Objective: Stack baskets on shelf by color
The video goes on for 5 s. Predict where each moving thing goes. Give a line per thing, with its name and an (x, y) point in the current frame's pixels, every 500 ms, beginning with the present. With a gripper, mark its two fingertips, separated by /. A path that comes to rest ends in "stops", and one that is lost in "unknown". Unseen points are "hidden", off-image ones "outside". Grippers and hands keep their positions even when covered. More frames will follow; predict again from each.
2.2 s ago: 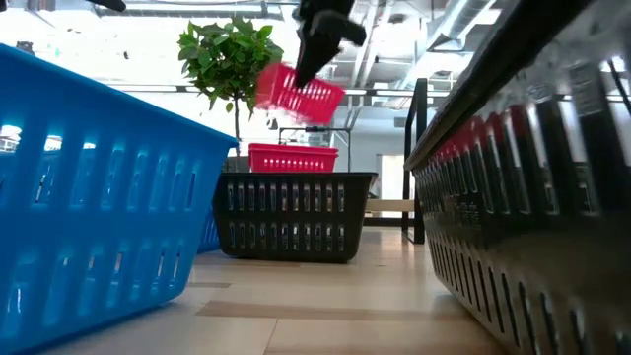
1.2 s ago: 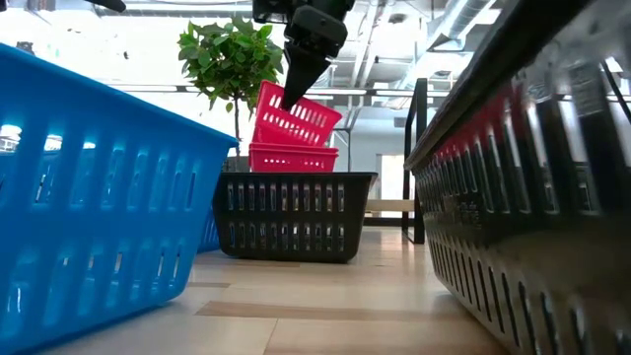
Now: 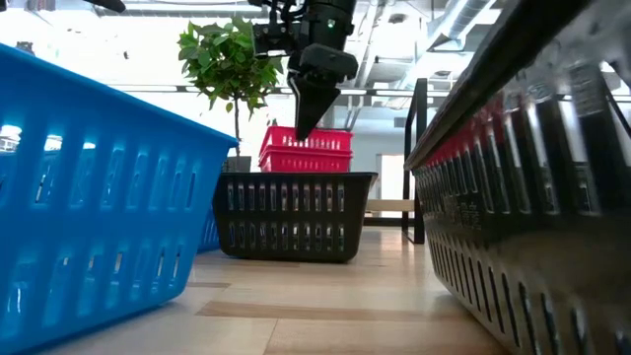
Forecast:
pink plastic basket: (307, 153) (306, 166) (296, 166) (256, 167) (254, 167) (238, 167) (219, 167) (212, 167) (205, 167) (201, 168) (211, 168)
stack of pink baskets: (305, 173) (305, 173) (295, 173) (256, 173) (254, 173) (238, 173) (219, 173) (212, 173) (205, 173) (201, 174) (211, 174)
left gripper: (121, 12)/(125, 7) (121, 13)/(125, 8) (118, 15)/(122, 10) (118, 15)/(122, 10) (119, 15)/(122, 10) (119, 15)/(123, 10) (119, 15)/(124, 9) (119, 19)/(126, 6) (118, 22)/(128, 3) stops
right gripper: (300, 140)/(304, 136) (307, 99)/(311, 96) (344, 156)/(348, 154) (294, 142)/(299, 141) (294, 131)/(299, 129) (282, 180)/(287, 178) (232, 171)/(237, 170) (217, 164)/(224, 164) (201, 157)/(211, 159) (193, 154)/(204, 156) (212, 159)/(221, 160)

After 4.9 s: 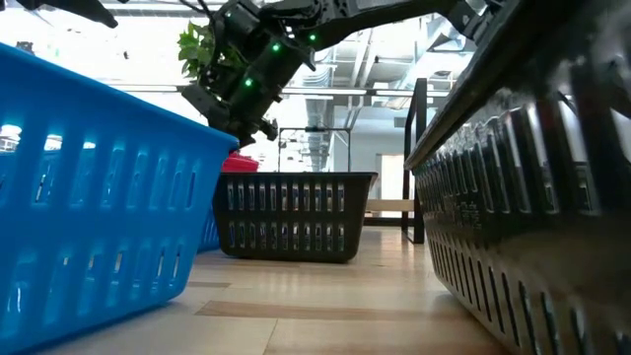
pink plastic basket: (208, 168) (221, 169) (217, 169) (207, 169) stops
stack of pink baskets: (208, 174) (221, 175) (217, 175) (207, 175) stops
black plastic basket: (290, 216) (290, 216) (290, 216) (290, 216) (290, 216) (290, 216) (290, 216) (298, 183) (311, 123) (296, 149) (285, 166)
right gripper: (209, 161)/(218, 163) (226, 151)/(233, 149) (255, 146)/(260, 145) (254, 163)/(259, 162) (268, 177)/(274, 172) (282, 191)/(289, 182) (298, 209)/(306, 196) (324, 183)/(330, 170) (336, 97)/(342, 94) (304, 139)/(309, 136) (283, 159)/(288, 157)

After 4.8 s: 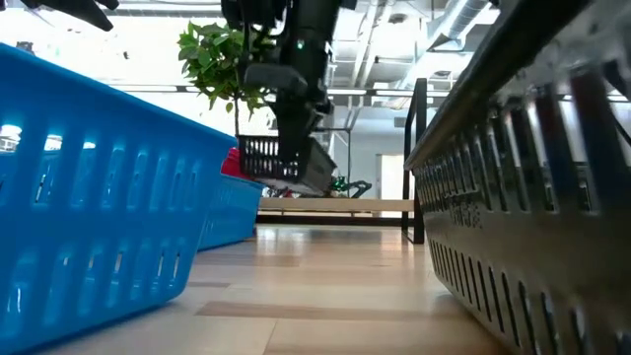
black plastic basket: (287, 165) (282, 168) (276, 172) (272, 175) stops
black plastic basket: (537, 192) (537, 192) (537, 192) (537, 192) (537, 192) (537, 192) (537, 192) (536, 193) (528, 201) (472, 170) (325, 37)
right gripper: (285, 164)/(290, 161) (280, 152)/(286, 151) (274, 140)/(282, 141) (275, 103)/(288, 115) (403, 48)/(410, 41) outside outside outside outside (619, 271)/(607, 254) outside

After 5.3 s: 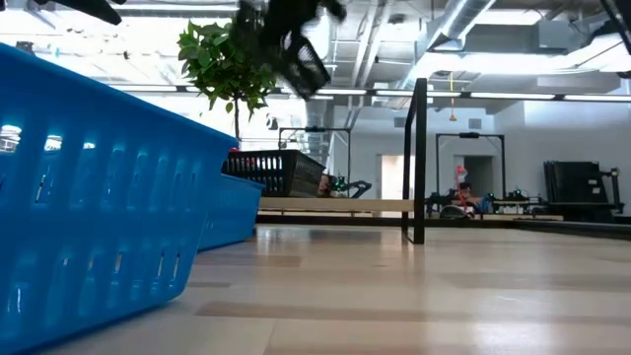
black plastic basket: (281, 47) (279, 110) (279, 137) (281, 144) (280, 149) (278, 154) (277, 160) (273, 170) (269, 171) stops
right gripper: (265, 56)/(271, 53) (264, 116)/(270, 113) (266, 143)/(271, 140) (271, 150)/(276, 147) (285, 135)/(290, 134) (301, 116)/(306, 116) (317, 97)/(322, 99) (318, 147)/(324, 146) (323, 154)/(328, 153) (412, 94)/(418, 93) outside

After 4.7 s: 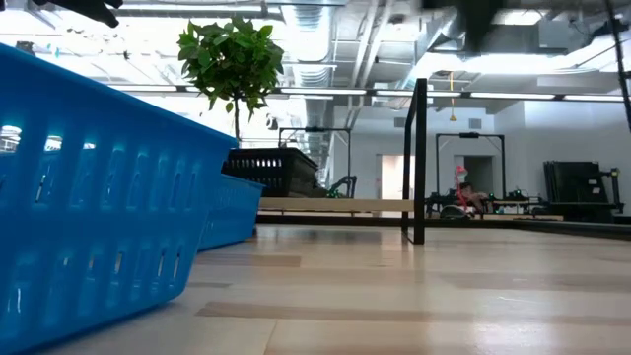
black plastic basket: hidden hidden hidden hidden hidden (295, 51) (280, 99) (275, 133) (275, 150) (273, 167) (272, 167)
right gripper: (470, 52)/(477, 50) outside outside outside outside (287, 18)/(293, 15) (269, 79)/(274, 76) (262, 119)/(267, 116) (271, 117)/(277, 114) (285, 95)/(291, 94) (319, 145)/(323, 143)

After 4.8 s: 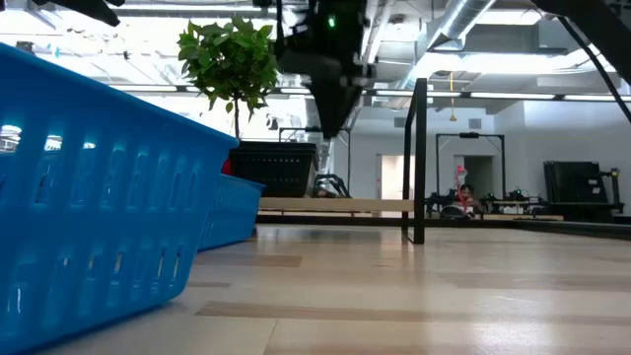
blue plastic basket: (177, 209) (177, 209) (177, 209) (177, 209) (176, 209) (163, 189) (194, 91) (306, 59) (340, 118) (349, 144) (352, 164)
right gripper: (325, 142)/(330, 140) (308, 150)/(313, 148) (251, 105)/(267, 108) (178, 101)/(216, 109) (147, 169)/(187, 175) (165, 173)/(172, 170) (133, 86)/(141, 84) outside (347, 100)/(352, 97) (360, 129)/(365, 126) (365, 152)/(370, 149)

